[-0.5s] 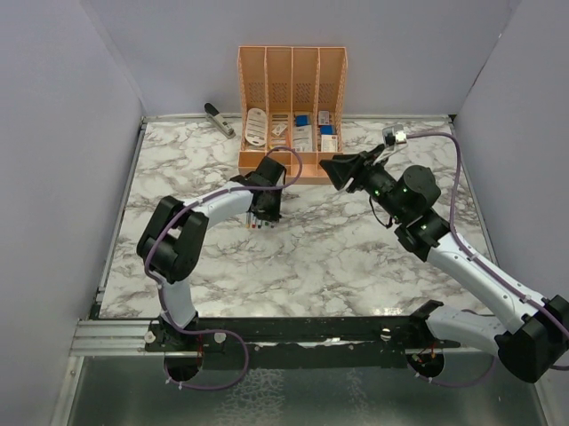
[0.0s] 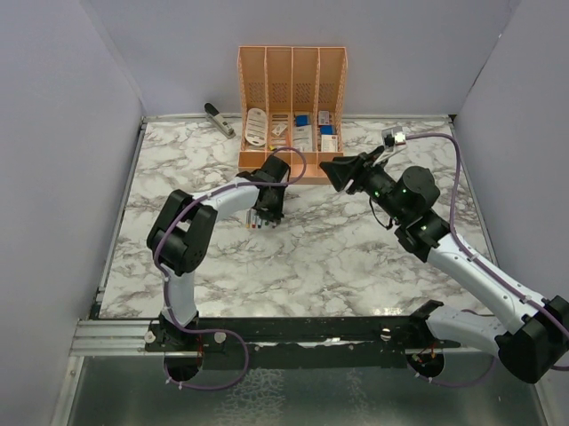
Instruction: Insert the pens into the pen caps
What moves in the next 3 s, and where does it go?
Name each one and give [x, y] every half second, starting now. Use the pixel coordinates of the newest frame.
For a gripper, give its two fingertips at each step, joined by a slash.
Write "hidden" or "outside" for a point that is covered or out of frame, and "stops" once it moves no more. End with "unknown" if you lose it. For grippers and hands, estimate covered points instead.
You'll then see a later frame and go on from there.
robot's left gripper: [276, 221]/[279, 221] [275, 217]/[287, 218] [275, 217]/[289, 218] [277, 182]/[292, 183] [186, 182]/[216, 175] [160, 193]/[193, 185] [158, 188]/[191, 180]
robot's right gripper: [322, 162]/[333, 158] [323, 164]/[334, 160] [322, 167]/[333, 163] [336, 161]/[351, 160] [415, 162]/[428, 170] [427, 172]/[442, 179] [424, 175]/[439, 182]

